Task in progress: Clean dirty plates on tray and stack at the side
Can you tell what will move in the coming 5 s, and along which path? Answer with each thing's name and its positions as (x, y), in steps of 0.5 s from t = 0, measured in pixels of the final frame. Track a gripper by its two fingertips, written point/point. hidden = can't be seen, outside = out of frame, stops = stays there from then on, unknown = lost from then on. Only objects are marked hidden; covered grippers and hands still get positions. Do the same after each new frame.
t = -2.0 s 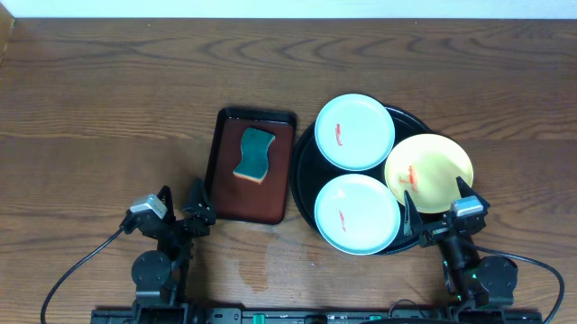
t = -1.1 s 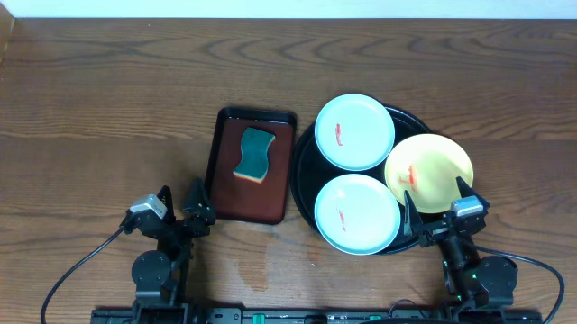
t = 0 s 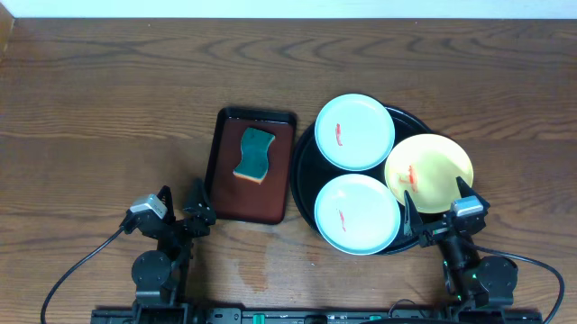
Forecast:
robot's left gripper: (168, 189)/(197, 180) (168, 189)/(197, 180) (168, 189)/(197, 180) (168, 189)/(197, 180) (168, 189)/(197, 180) (168, 189)/(197, 180) (168, 189)/(197, 180) (168, 189)/(197, 180) (174, 186)/(203, 180) (176, 171)/(208, 168) (178, 165)/(213, 151)
robot's right gripper: (407, 192)/(456, 180) (407, 192)/(456, 180) (407, 192)/(456, 180) (407, 192)/(456, 180) (407, 192)/(456, 180) (407, 192)/(456, 180) (407, 192)/(456, 180) (407, 192)/(456, 180) (404, 191)/(454, 176) (416, 177)/(474, 151) (396, 148)/(437, 139)

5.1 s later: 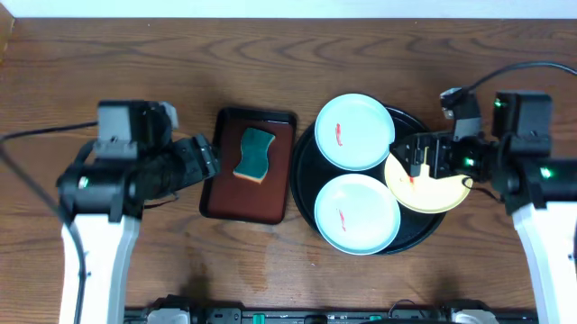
robot's left gripper: (183, 170)/(217, 155) (232, 159)/(264, 159) (250, 163)/(258, 163) (241, 158)/(266, 157) (246, 179)/(256, 179) (235, 179)/(259, 178) (243, 141)/(266, 140) (251, 147)/(257, 147) (233, 156)/(257, 156) (247, 171)/(249, 171) (241, 162)/(244, 162)
robot's right gripper: (391, 147)/(430, 142) (377, 144)/(409, 141) (373, 149)/(405, 146) (373, 149)/(405, 147) (373, 149)/(405, 147) (373, 150)/(405, 148) (373, 150)/(405, 148) (373, 151)/(405, 150) (373, 152)/(406, 150) (386, 177)/(417, 178) (396, 201)/(414, 203)

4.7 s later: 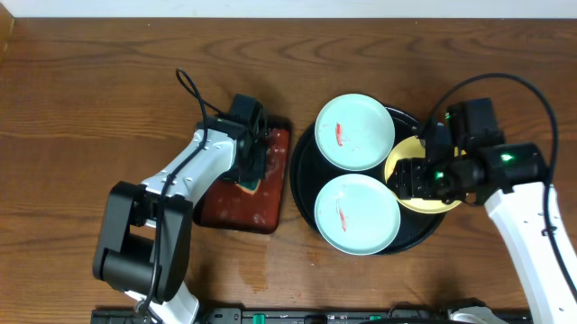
green and yellow sponge: (252, 167) (243, 151) (245, 159) (291, 157) (337, 189) (329, 184) (349, 182) (365, 186) (343, 187) (341, 185) (362, 183)
round black tray: (370, 178) (370, 178) (371, 180) (372, 181) (372, 181) (374, 182) (377, 181) (379, 181) (378, 181) (379, 181) (382, 180)
light blue plate: (357, 214) (357, 214) (348, 195) (349, 190) (349, 190) (348, 189) (351, 188) stops
light blue plate: (354, 131) (354, 131) (359, 118) (365, 112) (365, 112) (369, 112) (374, 112) (376, 112) (376, 112) (378, 112) (382, 112)
yellow plate: (428, 173) (428, 173) (429, 170) (430, 167) (430, 167) (431, 170) (434, 171) (436, 170) (435, 171) (437, 172) (440, 171)
robot's left gripper: (245, 174)/(247, 174) (237, 158)/(240, 158) (240, 169)/(242, 169) (286, 166)/(289, 166) (335, 195)/(337, 195) (315, 192)/(318, 192) (348, 187)/(350, 187) (370, 194)/(372, 194) (327, 197)/(329, 196) (327, 186)/(329, 186) (362, 191)/(364, 191)
robot's right gripper: (390, 184)/(419, 185) (393, 211)/(405, 213) (386, 195)/(386, 195) (387, 198)/(387, 198) (387, 198)/(387, 198) (387, 201)/(387, 201) (390, 201)/(390, 201) stops

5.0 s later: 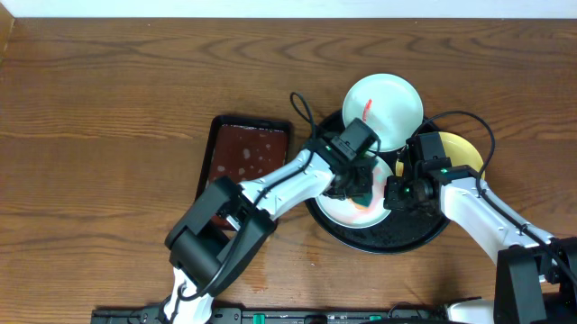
green and yellow sponge: (362, 183) (331, 171) (301, 160) (268, 156) (232, 174) (234, 181) stops
light blue plate: (354, 189) (354, 191) (353, 193) (355, 189) (365, 165) (345, 145) (293, 127) (277, 129) (262, 132) (252, 133) (253, 133)
robot's left gripper: (362, 191)/(364, 191) (342, 199)/(344, 199) (307, 182)/(310, 182) (241, 151)/(244, 150) (224, 179)/(227, 178) (212, 182)/(237, 173) (174, 181)/(208, 168) (170, 188)/(204, 177) stops
robot's right gripper: (392, 200)/(392, 200) (390, 201)/(390, 201) (390, 201)/(390, 201) (395, 196)/(395, 196) (408, 160)/(408, 160) (395, 140)/(395, 140) (314, 120)/(314, 120) (277, 118)/(277, 118) (283, 116)/(283, 116) stops

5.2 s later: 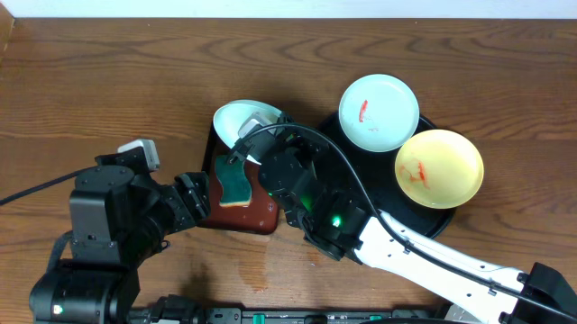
light blue plate: (253, 133) (265, 140) (364, 135) (463, 130) (532, 146) (527, 167) stops
yellow plate: (439, 168) (439, 168) (439, 168) (439, 168) (439, 168) (439, 168) (439, 166) (438, 162) (432, 169) (369, 173) (362, 186)
robot's left gripper: (170, 188)/(204, 176) (172, 185)/(206, 173) (175, 183)/(208, 171) (177, 182)/(210, 169) (178, 181)/(211, 169) (178, 184)/(211, 171) (178, 184)/(211, 171) (178, 184)/(211, 171) (178, 184)/(211, 171) (183, 187)/(216, 174) (188, 188)/(220, 177)
robot's right gripper: (285, 115)/(285, 115) (298, 126)/(298, 126) (344, 126)/(344, 126) (487, 137)/(487, 137) (575, 184)/(575, 184) (553, 176)/(566, 197) (487, 149)/(509, 163) (478, 176)/(479, 177) (472, 180)/(472, 180) (400, 189)/(402, 190) (396, 169)/(404, 169)

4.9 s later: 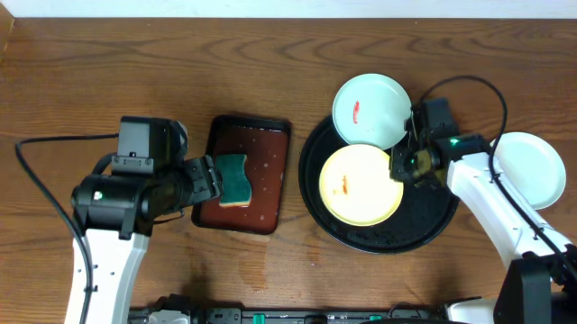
robot's left gripper: (186, 187)/(219, 176) (193, 188)/(225, 178) (193, 187)/(226, 177) (193, 187)/(226, 177) (203, 190)/(234, 182) (222, 185)/(240, 181) (230, 183)/(246, 179) (224, 192)/(245, 187) (235, 197)/(239, 196) (223, 162)/(246, 159) (230, 170)/(237, 169)
robot's right gripper: (395, 168)/(404, 169) (393, 188)/(400, 188) (390, 192)/(400, 191) (403, 188)/(410, 188) (404, 191)/(404, 191) stops

